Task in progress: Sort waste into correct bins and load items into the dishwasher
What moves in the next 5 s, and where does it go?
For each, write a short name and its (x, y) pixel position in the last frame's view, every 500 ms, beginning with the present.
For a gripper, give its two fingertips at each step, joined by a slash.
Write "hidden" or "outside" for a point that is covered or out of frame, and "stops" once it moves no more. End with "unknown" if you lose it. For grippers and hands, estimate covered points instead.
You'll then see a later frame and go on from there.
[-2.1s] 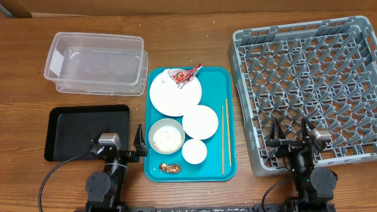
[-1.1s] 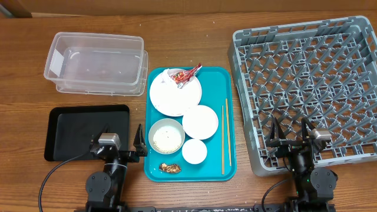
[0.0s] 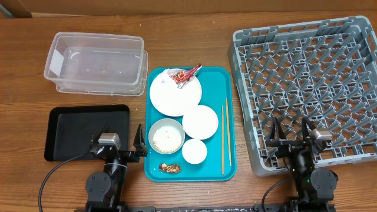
crumpled white napkin: (172, 90) (172, 90) hidden hidden hidden hidden hidden (115, 37) hidden (97, 71) (97, 71)
crumpled white napkin: (170, 79) (170, 79) hidden hidden hidden hidden hidden (130, 51) (130, 72) hidden (130, 72)
red and silver wrapper: (186, 75) (186, 75) (186, 75) (186, 75) (186, 75) (186, 76) (179, 78) (171, 81) (171, 81) (171, 81) hidden
robot's left gripper: (110, 124)/(140, 125) (111, 127)/(140, 127) (110, 120)/(142, 117) (128, 92)/(155, 91) (160, 91)/(183, 94) (168, 102)/(169, 102) (154, 73)/(154, 73) (109, 57)/(118, 56) (127, 67)/(144, 65) (156, 79)/(174, 82) (163, 88)/(163, 88)

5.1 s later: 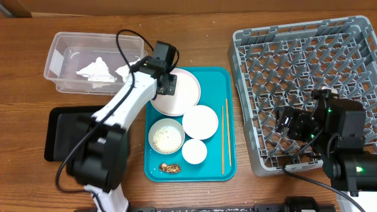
white cup: (194, 151) (194, 151) (194, 151) (194, 151) (194, 151) (199, 151) (207, 138) (217, 117) (226, 96) (234, 89) (237, 90)
robot's left gripper: (162, 85)/(162, 85) (118, 58)/(118, 58) (110, 75)/(127, 72) (158, 111)/(175, 113) (184, 137)/(199, 142) (191, 144)/(191, 144) (195, 134)/(195, 134) (195, 83)/(195, 83) (209, 86)/(209, 86) (219, 88)/(219, 88) (223, 88)/(223, 88)
robot's right gripper: (275, 114)/(307, 119) (275, 114)/(307, 119) (275, 114)/(307, 120) (275, 115)/(307, 120) (275, 115)/(307, 120) (275, 115)/(307, 121) (286, 120)/(320, 130) (249, 106)/(271, 101) (238, 105)/(246, 90) (240, 107)/(243, 90) (240, 104)/(242, 92)

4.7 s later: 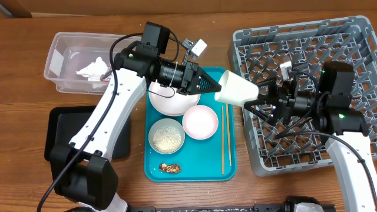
white cup: (237, 90) (238, 90) (251, 91) (330, 91) (350, 110) (352, 122) hidden (354, 120) stops
small pale pink bowl: (200, 122) (200, 122) (200, 122) (200, 122) (200, 122) (200, 122) (200, 122) (200, 122) (202, 122) (202, 122) (209, 103)
robot's left gripper: (220, 88)/(221, 88) (223, 88)/(223, 88) (191, 102)/(201, 100) (138, 93)/(153, 92) (135, 93)/(151, 92) (131, 94)/(154, 93) (128, 99)/(154, 98) stops
robot's right gripper: (240, 106)/(243, 90) (241, 104)/(243, 92) (247, 102)/(258, 101) (331, 94)/(350, 106) (361, 119)/(375, 135) (349, 110)/(367, 133) (287, 85)/(310, 95) (220, 113)/(241, 111) (221, 124)/(225, 123) (221, 123)/(225, 122) (226, 123)/(226, 123)

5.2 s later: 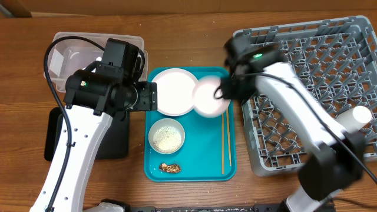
small pale pink bowl: (211, 97) (276, 80) (341, 64) (364, 57) (350, 59) (338, 65) (328, 75) (328, 75) hidden hidden hidden
robot's left gripper: (127, 100)/(154, 99) (127, 100)/(154, 99) (127, 100)/(154, 99) (127, 100)/(154, 99) (127, 100)/(154, 99) (127, 100)/(154, 99) (126, 100)/(155, 99) (141, 107)/(169, 107) (170, 128)/(194, 134) (181, 138)/(189, 140) (181, 139)/(186, 140)
robot's right gripper: (232, 98)/(232, 98) (347, 38)/(348, 38) outside (365, 72)/(365, 72) (346, 81)/(346, 81) (334, 83)/(336, 83) (336, 80)/(345, 85) (301, 90)/(319, 99) (297, 90)/(315, 99) stops

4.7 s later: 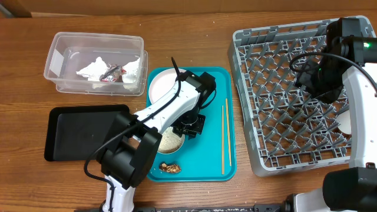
grey bowl: (167, 136) (165, 135) (149, 121) (131, 114) (109, 116) (99, 116) (100, 111) (99, 110) (103, 111) (107, 113) (123, 117)
white rice: (167, 139) (166, 138) (149, 124) (129, 119) (109, 129) (96, 142) (98, 140) stops
robot's left gripper: (182, 137)/(188, 139) (182, 142)/(182, 142) (175, 123)/(175, 123) (144, 107)/(144, 107) (116, 116)/(116, 116) (105, 114)/(105, 114) (105, 111)/(105, 111) (104, 109)/(104, 109) (103, 108)/(103, 108) (104, 109)/(104, 109) (132, 113)/(132, 113)

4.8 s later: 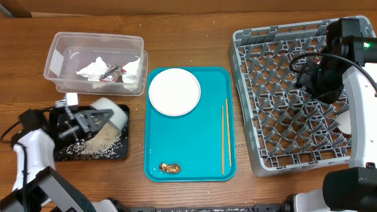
grey bowl: (110, 114) (143, 120) (176, 126) (203, 131) (203, 131) (202, 131) (202, 131) (205, 132) (219, 97) (269, 49) (316, 36)
robot's left gripper: (113, 112)/(113, 111) (166, 113)/(166, 113) (208, 141)/(209, 141) (193, 125)/(206, 129) (143, 115)/(165, 114) stops
robot's right gripper: (297, 91)/(315, 99) (297, 91)/(315, 100) (297, 92)/(315, 101) (292, 92)/(314, 101) (241, 98)/(262, 98) (214, 128)/(232, 126) (219, 134)/(230, 134) (222, 137)/(227, 137) (226, 127)/(227, 127) (300, 51)/(300, 51) (338, 57)/(338, 57)

